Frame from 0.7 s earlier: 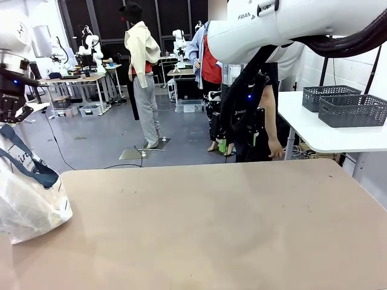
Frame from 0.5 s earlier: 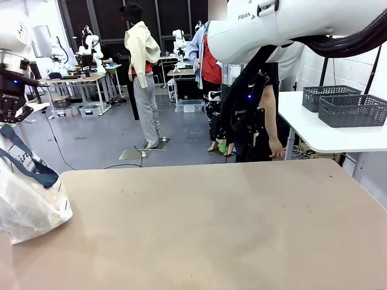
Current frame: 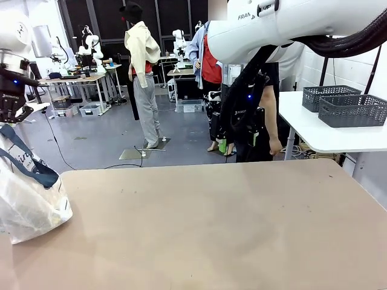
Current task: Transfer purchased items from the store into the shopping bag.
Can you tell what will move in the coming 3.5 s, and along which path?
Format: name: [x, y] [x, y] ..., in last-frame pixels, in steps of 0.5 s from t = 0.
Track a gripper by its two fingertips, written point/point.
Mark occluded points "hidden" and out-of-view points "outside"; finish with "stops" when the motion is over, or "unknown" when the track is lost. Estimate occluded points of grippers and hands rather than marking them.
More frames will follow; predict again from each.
translucent white shopping bag with blue handles: [28, 194] [30, 193] [31, 192] [31, 189] [31, 187] stops
robot's left gripper: [6, 136]/[6, 136] [6, 137]/[6, 137] [14, 139]/[1, 138] [19, 129]/outside [19, 120]/outside [17, 113]/outside [17, 107]/outside [17, 108]/outside

